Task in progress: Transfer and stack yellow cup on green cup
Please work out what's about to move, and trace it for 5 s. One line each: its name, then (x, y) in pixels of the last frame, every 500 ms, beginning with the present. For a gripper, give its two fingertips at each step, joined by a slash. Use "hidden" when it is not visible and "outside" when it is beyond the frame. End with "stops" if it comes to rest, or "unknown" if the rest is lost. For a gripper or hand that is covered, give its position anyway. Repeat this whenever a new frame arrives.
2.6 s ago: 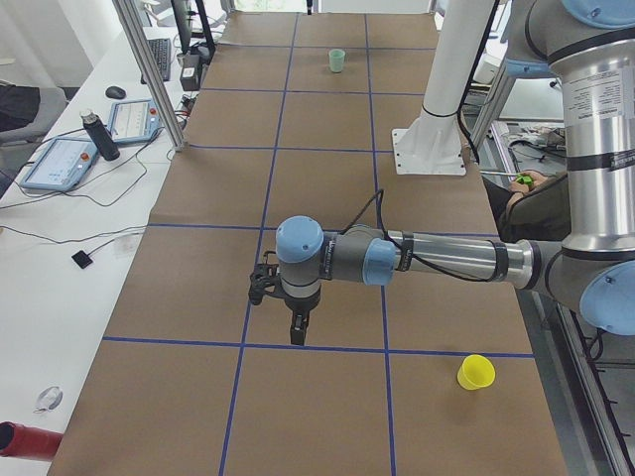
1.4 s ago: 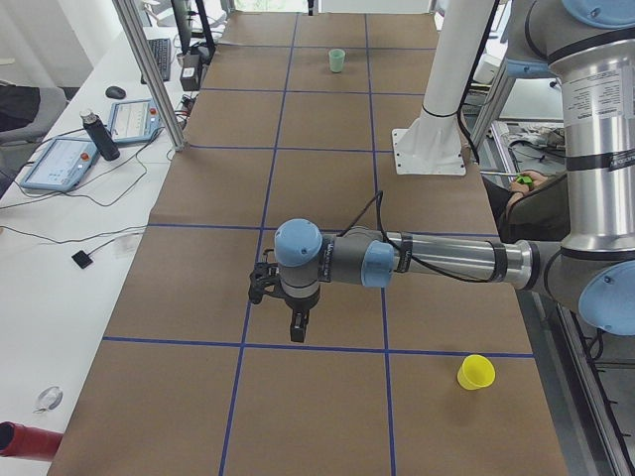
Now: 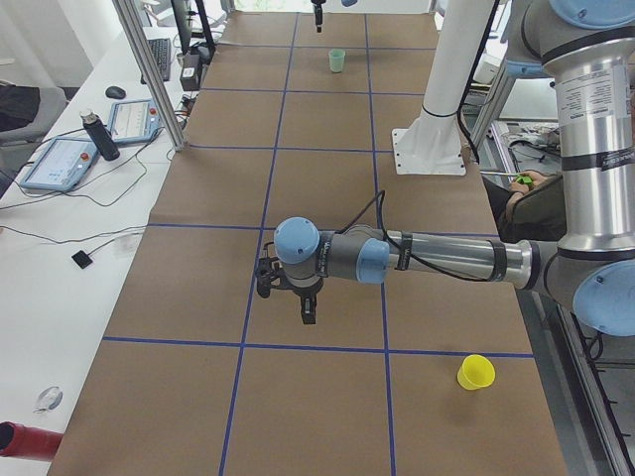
robot's left gripper: (312, 316)/(312, 283) (324, 308)/(313, 281) (344, 315)/(324, 295) (374, 323)/(345, 313) (410, 331)/(377, 333) (443, 332)/(411, 341) (467, 338)/(438, 351) (478, 353)/(450, 367) (482, 358)/(454, 372) (482, 366)/(454, 380) (485, 370)/(458, 383)

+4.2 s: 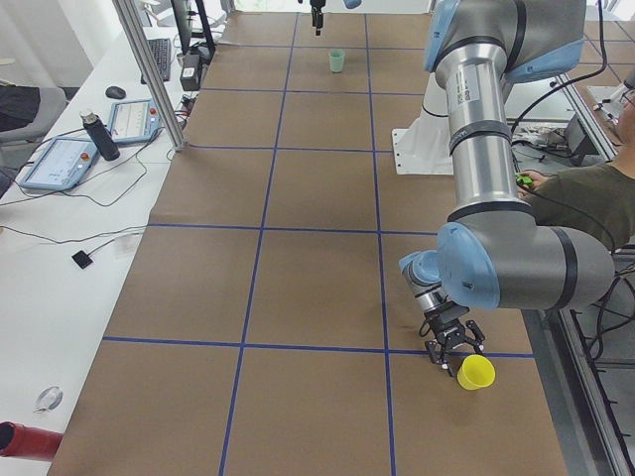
yellow cup: (476, 373) (479, 377) (481, 382) (476, 397) (442, 396) (379, 363) (316, 331) (277, 267) (262, 198) (273, 149) (281, 128)
robot's left gripper: (482, 362)/(454, 376) (483, 368)/(455, 382) (485, 378)/(464, 388) (488, 398)/(465, 407) (471, 424)/(444, 427) (412, 412)/(386, 406) (328, 354)/(309, 344) (280, 278)/(269, 266) (261, 206)/(261, 195) (273, 158)/(280, 150) (285, 128)/(294, 120)
robot's right gripper: (318, 39)/(315, 30) (318, 38)/(315, 30) (318, 38)/(315, 29) (318, 37)/(314, 28) (317, 37)/(314, 28) (318, 37)/(314, 29) (313, 39)/(310, 30) (308, 40)/(306, 32) (305, 41)/(302, 32) (302, 40)/(298, 32) (298, 41)/(294, 34)

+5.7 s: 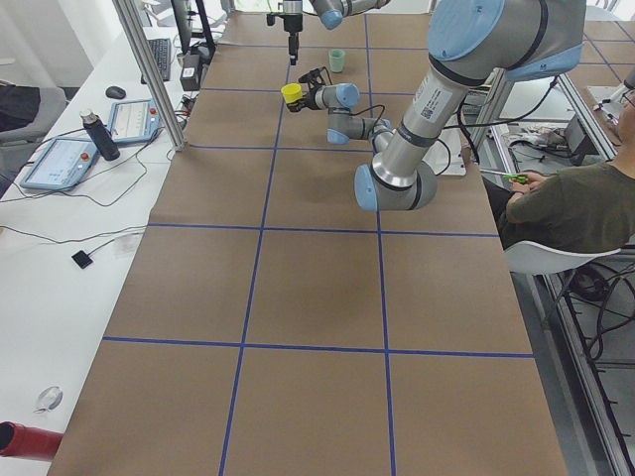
yellow cup: (293, 96) (296, 97) (299, 98) (302, 98) (304, 97) (306, 98) (308, 99) (311, 99) (313, 99) (314, 99) (309, 95)
robot's left gripper: (289, 106)/(300, 100) (290, 106)/(301, 99) (295, 109)/(306, 102) (297, 108)/(309, 100) (300, 107)/(312, 101) (301, 107)/(313, 102) (303, 107)/(315, 102) (304, 108)/(316, 103) (306, 109)/(318, 104) stops
robot's right gripper: (294, 68)/(296, 63) (297, 73)/(299, 69) (298, 77)/(300, 73) (301, 82)/(303, 78) (304, 86)/(306, 81) (308, 91)/(309, 86) (309, 94)/(309, 90) (308, 96)/(308, 93) (307, 98)/(307, 95) (307, 98)/(307, 97) (303, 94)/(303, 93)

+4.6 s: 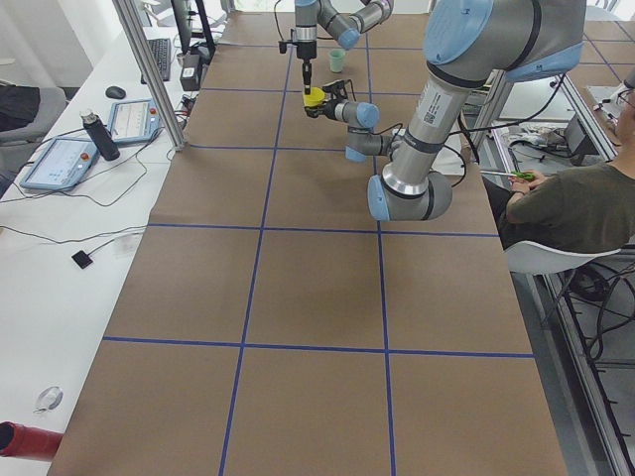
yellow cup: (315, 99) (307, 91) (301, 74) (294, 58) (307, 41) (316, 31) (319, 33) (327, 37) (332, 40) (334, 41) (336, 42)
robot's left gripper: (306, 108)/(318, 103) (305, 108)/(321, 102) (304, 106)/(321, 99) (298, 104)/(315, 97) (266, 130)/(280, 120) (240, 151)/(251, 134) (221, 171)/(230, 152) (217, 178)/(227, 159) stops
robot's right gripper: (307, 98)/(307, 96) (300, 89)/(300, 89) (293, 79)/(293, 79) (292, 52)/(292, 52) (306, 33)/(307, 33) (319, 22)/(319, 22) (319, 26)/(319, 26) (326, 32)/(326, 32) (333, 34)/(333, 34) stops

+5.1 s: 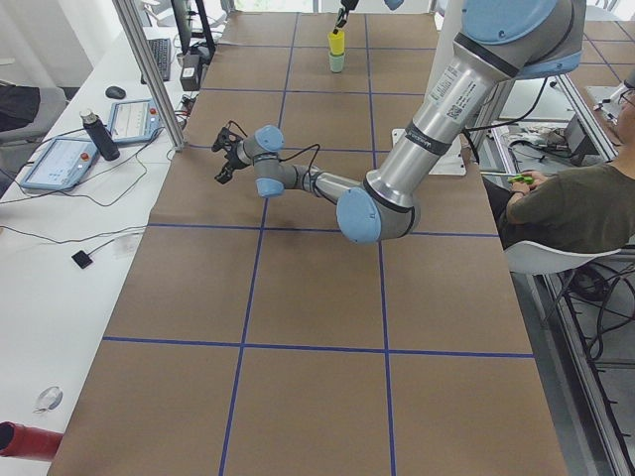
yellow cup: (336, 43) (336, 44) (337, 50) (337, 56) stops
robot's left gripper: (217, 179)/(227, 159) (217, 179)/(227, 159) (218, 180)/(227, 161) (218, 181)/(228, 162) (211, 192)/(221, 172) (185, 209)/(198, 190) (169, 233)/(184, 212) (172, 263)/(187, 234) (190, 314)/(202, 279) (233, 324)/(243, 290) (261, 303)/(269, 270)
robot's right gripper: (334, 37)/(334, 37) (334, 38)/(334, 38) (334, 40)/(334, 39) (335, 42)/(334, 37) (329, 47)/(328, 40) (309, 46)/(310, 39) (291, 32)/(292, 22) (285, 24)/(287, 16) (283, 17)/(286, 10) (286, 18)/(288, 10) (293, 22)/(294, 15)

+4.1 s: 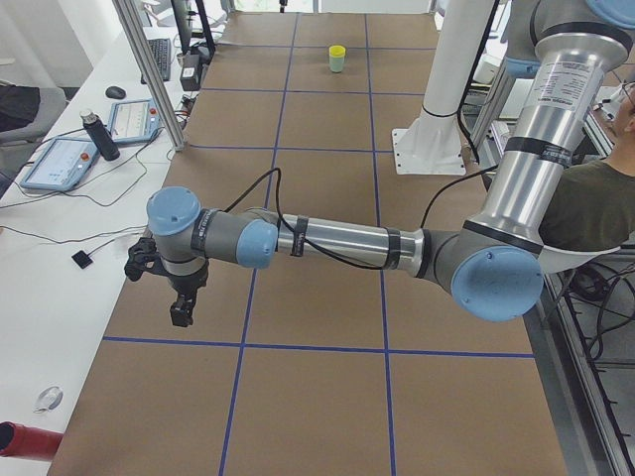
robot's left gripper: (190, 320)/(203, 286) (244, 319)/(253, 285) (262, 300)/(270, 267) (283, 311)/(289, 277) (290, 331)/(295, 297) (298, 326)/(300, 292) (301, 326)/(303, 292) (297, 320)/(300, 286) (296, 317)/(299, 283) (296, 312)/(298, 278) (297, 307)/(299, 273)
robot's right gripper: (283, 16)/(286, 9) (287, 19)/(289, 11) (293, 23)/(294, 16) (301, 22)/(302, 15) (307, 25)/(309, 18) (311, 23)/(311, 15) (318, 23)/(318, 14) stops

